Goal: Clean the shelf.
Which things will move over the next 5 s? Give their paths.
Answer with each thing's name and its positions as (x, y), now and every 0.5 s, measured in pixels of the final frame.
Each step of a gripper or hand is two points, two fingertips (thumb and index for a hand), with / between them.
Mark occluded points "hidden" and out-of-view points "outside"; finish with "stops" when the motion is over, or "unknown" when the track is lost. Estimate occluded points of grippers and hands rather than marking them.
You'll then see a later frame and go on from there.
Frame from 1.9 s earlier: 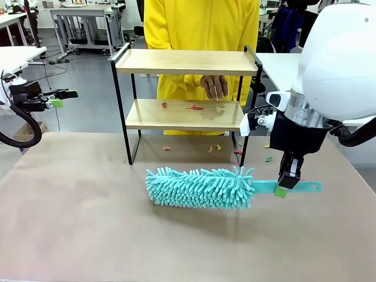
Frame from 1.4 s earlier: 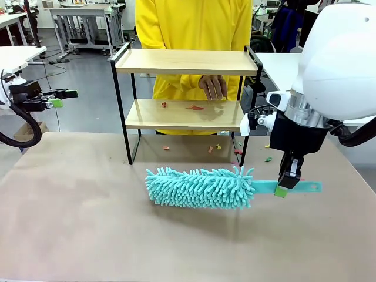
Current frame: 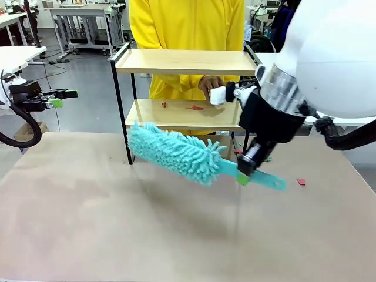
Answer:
turquoise microfiber duster: (195, 159) (172, 131) (169, 129) (155, 115) (148, 107) (148, 102) (149, 103) (158, 106) (197, 106) (222, 106) (224, 106)
robot's right gripper: (241, 179)/(238, 182) (198, 162)/(193, 163) (197, 165)/(192, 165) (170, 151)/(165, 151) (145, 135)/(141, 135) (140, 131)/(136, 130) (140, 138)/(136, 137) (144, 138)/(140, 137) (189, 138)/(185, 137) (238, 141)/(234, 141) (243, 141)/(238, 141)

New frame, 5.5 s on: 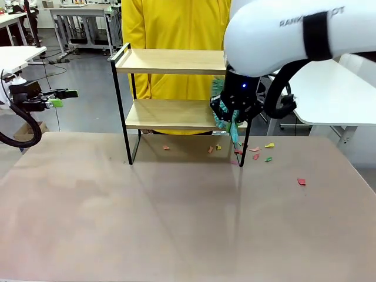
turquoise microfiber duster: (227, 106) (233, 133) (239, 160) (249, 172) (262, 182) (274, 191) stops
hand on the right: outside outside outside outside outside outside outside (164, 128)/(166, 135) (153, 132)/(152, 140) (148, 130)/(145, 137) (147, 127)/(144, 133)
robot's right gripper: (232, 131)/(228, 131) (230, 142)/(226, 142) (283, 168)/(281, 169) (330, 182)/(330, 184) (337, 188)/(337, 191) stops

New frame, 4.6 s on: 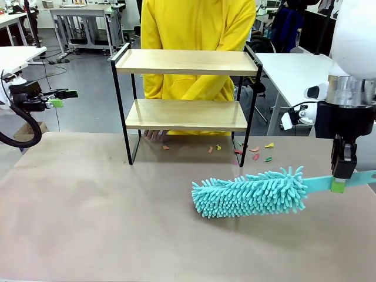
turquoise microfiber duster: (274, 191) (274, 191) (274, 191) (274, 191) (266, 189) (225, 180) (194, 176) (174, 176) (155, 173) (147, 165) (146, 157)
hand on the right: (147, 129)/(145, 136) (146, 127)/(144, 133) (147, 128)/(145, 134) (148, 129)/(146, 136) (149, 130)/(147, 138) (153, 132)/(154, 141) (155, 133)/(157, 143) (154, 134)/(156, 144) (154, 135)/(156, 145) outside outside
robot's right gripper: (336, 189)/(337, 192) (336, 189)/(337, 192) (336, 189)/(337, 192) (336, 189)/(337, 192) (330, 190)/(330, 193) (270, 198)/(267, 200) (217, 206)/(212, 207) (215, 208)/(209, 209) (165, 205)/(160, 205) (151, 195)/(146, 195) (137, 185)/(133, 184)

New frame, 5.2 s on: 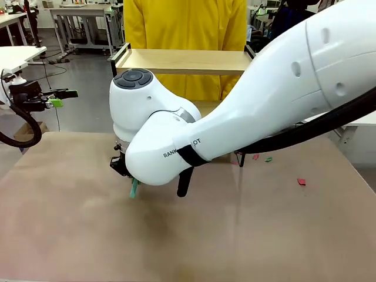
turquoise microfiber duster: (146, 155) (148, 156) (175, 155) (209, 152) (233, 149) (232, 150) (230, 153) (238, 160) (266, 165) (275, 162) (275, 163)
robot's right gripper: (138, 182)/(134, 182) (143, 185)/(139, 185) (153, 181)/(149, 180) (201, 178)/(197, 177) (238, 176)/(234, 176) (238, 178)/(235, 178) (248, 174)/(244, 175) (264, 185)/(261, 187) (318, 174)/(317, 177) (346, 152)/(347, 155) (346, 153)/(346, 156)

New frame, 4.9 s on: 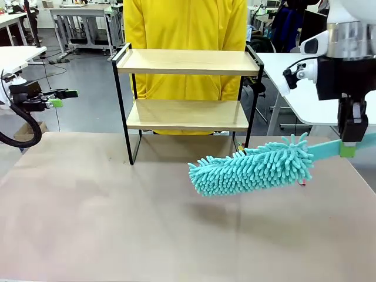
turquoise microfiber duster: (275, 163) (275, 163) (267, 154) (243, 140) (238, 140) (240, 142) stops
robot's left gripper: (63, 104)/(78, 94) (63, 104)/(78, 94) (48, 100)/(64, 90) (43, 111)/(61, 99) (73, 140)/(84, 126) (75, 140)/(87, 125) (110, 140)/(120, 122) (151, 148)/(153, 128) (166, 151)/(167, 133) (187, 155)/(189, 135) (201, 152)/(202, 149)
robot's right gripper: (346, 153)/(346, 156) (346, 153)/(346, 156) (333, 145)/(333, 148) (298, 130)/(299, 133) (299, 139)/(300, 141) stops

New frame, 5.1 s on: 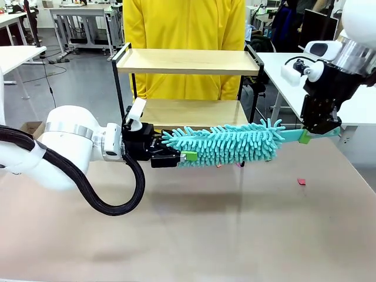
turquoise microfiber duster: (240, 143) (241, 144) (242, 145) (243, 147) (244, 148) (246, 149) (231, 118) (175, 43) (92, 15) (47, 28) (51, 72)
robot's left gripper: (201, 152)/(201, 148) (200, 152)/(201, 148) (200, 153)/(200, 149) (200, 153)/(200, 149) (200, 153)/(201, 150) (200, 153)/(201, 150) (185, 120)/(186, 117) (130, 38)/(130, 37) (58, 18)/(56, 18) (22, 32)/(18, 32) (32, 73)/(27, 72)
robot's right gripper: (300, 140)/(301, 143) (300, 141)/(301, 144) (298, 135)/(306, 148) (305, 113)/(316, 130) (342, 85)/(352, 91) (363, 82)/(374, 87) stops

